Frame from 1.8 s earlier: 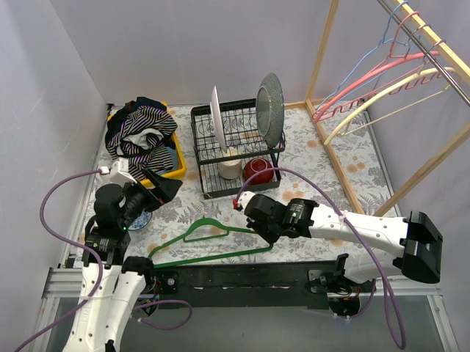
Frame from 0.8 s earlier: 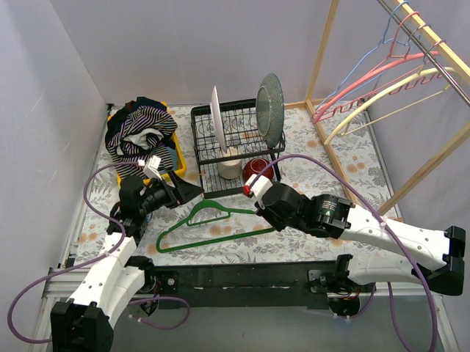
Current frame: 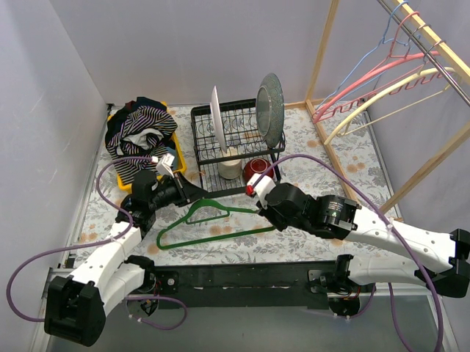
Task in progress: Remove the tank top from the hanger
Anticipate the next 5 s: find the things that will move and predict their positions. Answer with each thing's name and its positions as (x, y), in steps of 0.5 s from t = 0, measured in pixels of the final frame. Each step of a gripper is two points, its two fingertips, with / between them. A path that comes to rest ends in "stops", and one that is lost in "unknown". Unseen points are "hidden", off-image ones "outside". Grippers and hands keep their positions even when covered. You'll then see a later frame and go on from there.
green hanger: (216, 222) (204, 211) (205, 179) (205, 155) (209, 142) (211, 139) (209, 131) (207, 121) (208, 122) (210, 127) (212, 143)
robot's left gripper: (207, 192)/(207, 192) (196, 175)/(196, 175) (181, 137)/(181, 137) (183, 106)/(183, 106) (185, 97)/(185, 97) (187, 97)/(187, 97) (183, 91)/(183, 91) (174, 76)/(174, 76) (176, 77)/(176, 77) (178, 83)/(178, 83) (187, 95)/(187, 95)
robot's right gripper: (266, 213)/(266, 213) (262, 206)/(268, 197) (265, 182)/(281, 162) (250, 147)/(267, 121) (178, 191)/(185, 161) (165, 192)/(163, 168) (159, 195)/(169, 168) (161, 199)/(174, 172) (159, 198)/(152, 175) (162, 188)/(153, 169) (158, 172)/(157, 171)

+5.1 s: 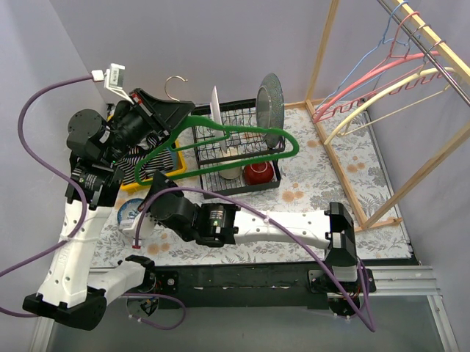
green hanger: (212, 146) (239, 134) (255, 120) (262, 105) (257, 101) (250, 143) (248, 164) (244, 179) (240, 185) (239, 170) (237, 114)
cream yellow hanger: (391, 100) (391, 100) (389, 97) (387, 92) (383, 80) (391, 95) stops
thick pink hanger: (377, 83) (377, 83) (377, 82) (377, 81) (377, 73) (379, 81) stops
robot's left gripper: (192, 101)/(192, 101) (172, 92)/(185, 98) (185, 109)/(198, 123) (201, 124)/(201, 124) (207, 106)/(207, 106) (203, 133)/(203, 133) (198, 166)/(198, 166) (195, 178)/(195, 178) (195, 175)/(195, 175) (197, 164)/(197, 164) (183, 124)/(183, 124)
robot's right gripper: (158, 174)/(157, 173) (169, 160)/(168, 160) (191, 133)/(190, 132) (196, 139)/(195, 136) (204, 156)/(218, 127) (245, 145)/(270, 101) (296, 169)/(313, 129) (286, 179)/(293, 148) (289, 161)/(293, 149) (288, 159)/(300, 130) (364, 147)/(397, 93)

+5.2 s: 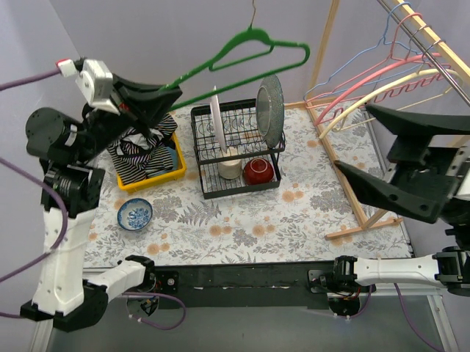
green hanger: (235, 70) (281, 52) (327, 33) (341, 34) (348, 35) (353, 36) (354, 42) (355, 48) (358, 54) stops
robot's left gripper: (181, 85)/(181, 85) (228, 51)/(228, 51) (273, 42)/(273, 42) (297, 51)/(297, 51) (303, 51)/(303, 51) (304, 49)/(304, 49) (306, 52)/(306, 52) (316, 63)/(316, 63) (314, 62)/(315, 63) (306, 50)/(324, 72) (262, 36)/(285, 67)
robot's right gripper: (333, 159)/(361, 105) (266, 204)/(276, 149) (240, 239)/(238, 192) (246, 251)/(241, 206) (247, 257)/(240, 213) (252, 257)/(245, 213) (255, 258)/(249, 213) (260, 257)/(253, 212) (266, 258)/(260, 212) (267, 257)/(261, 211) (257, 225)/(265, 185)

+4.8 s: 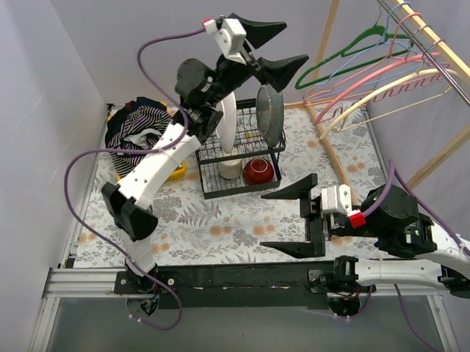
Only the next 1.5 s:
robot's left gripper: (287, 26)/(307, 55) (213, 109)/(234, 138) (193, 179)/(206, 205) (193, 186)/(207, 210)
robot's right gripper: (258, 241)/(259, 197) (248, 212)/(264, 180) (251, 211)/(275, 195) (268, 199)/(293, 190)

